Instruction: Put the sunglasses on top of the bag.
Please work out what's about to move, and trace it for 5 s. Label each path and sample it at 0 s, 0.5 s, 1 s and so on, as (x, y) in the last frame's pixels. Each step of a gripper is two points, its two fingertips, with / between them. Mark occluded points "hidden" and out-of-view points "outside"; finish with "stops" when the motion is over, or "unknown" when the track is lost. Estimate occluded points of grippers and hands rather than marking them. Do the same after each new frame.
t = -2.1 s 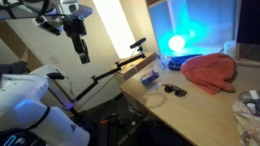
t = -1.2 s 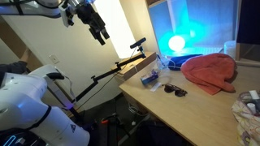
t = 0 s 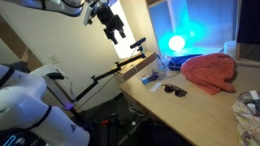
gripper: (124, 38)/(117, 44) (141, 37)/(132, 46) (148, 45)/(136, 54) (151, 53)/(138, 60) (148, 49)/(136, 57) (153, 56)/(142, 64) (163, 70)/(151, 76) (165, 70)/(152, 76) (172, 77)/(158, 82) (179, 85)/(165, 88) (181, 88)/(171, 90)

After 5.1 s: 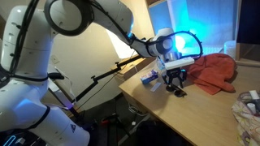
dark sunglasses: (175, 90) (178, 86) (185, 86) (198, 91) (212, 94) (231, 94) (246, 103) (246, 107) (247, 112) (244, 110) (244, 110)
gripper: (181, 87)/(172, 90) (179, 83)/(178, 83) (183, 77)/(182, 77) (199, 76)/(197, 76) (216, 82)/(213, 83) (237, 76)/(234, 76) (258, 86)/(254, 86) outside outside outside/(240, 85) (216, 74)/(193, 76)

